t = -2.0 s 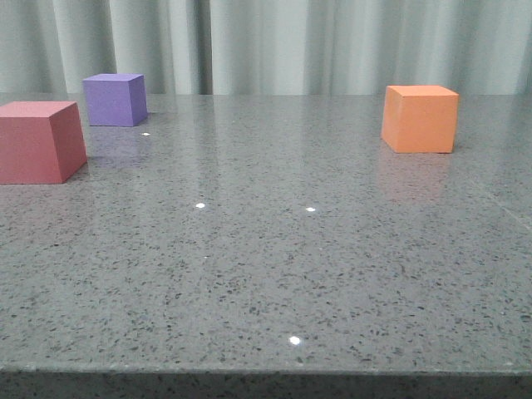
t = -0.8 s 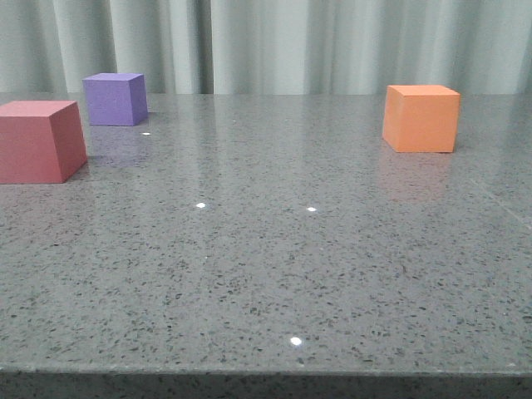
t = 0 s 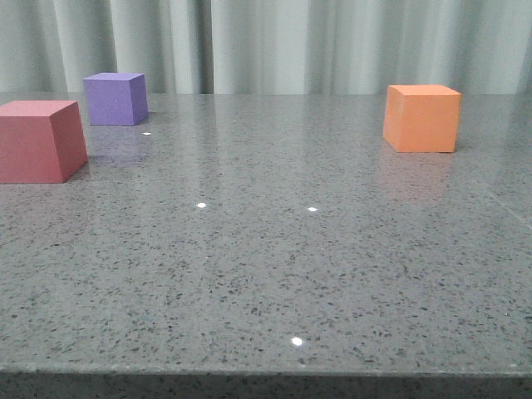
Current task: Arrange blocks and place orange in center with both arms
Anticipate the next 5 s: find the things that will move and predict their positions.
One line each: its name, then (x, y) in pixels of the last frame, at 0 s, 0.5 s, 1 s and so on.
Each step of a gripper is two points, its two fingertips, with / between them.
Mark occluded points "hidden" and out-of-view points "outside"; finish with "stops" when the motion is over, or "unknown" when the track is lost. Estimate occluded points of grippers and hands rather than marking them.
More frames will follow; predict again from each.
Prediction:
orange block: (421, 118) (421, 118) (418, 112) (414, 106) (336, 94) (256, 92) (245, 109) (240, 116) stops
robot's right gripper: outside (495, 24)/outside (406, 70)/(464, 76) (401, 112)/(444, 116) (302, 51)/(342, 60) (220, 92)/(260, 98) (215, 97)/(268, 103) (224, 40)/(281, 49) (353, 8)/(413, 13) outside outside

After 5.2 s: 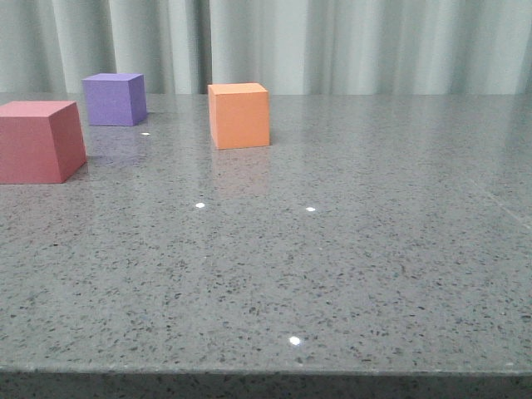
robot's left gripper: outside outside outside outside outside outside outside outside outside (218, 60)/(277, 52) (229, 80)/(286, 71)

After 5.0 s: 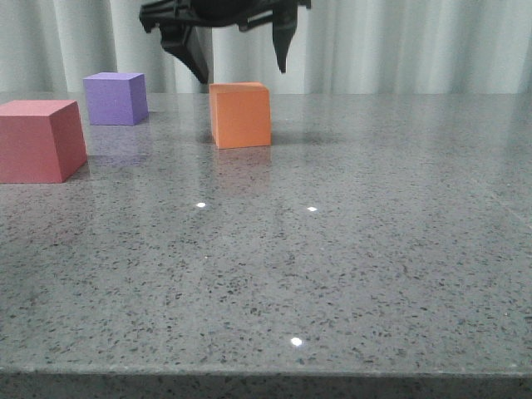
orange block: (240, 116) (240, 116) (215, 64) (175, 17) (92, 14) (63, 56) (72, 98) (78, 116) stops
robot's left gripper: (229, 80)/(286, 71) (231, 111)/(284, 104) (230, 111)/(266, 109) outside outside (68, 54)/(103, 50) (76, 95)/(110, 92) (78, 114)/(118, 109) (61, 76)/(117, 69) outside outside

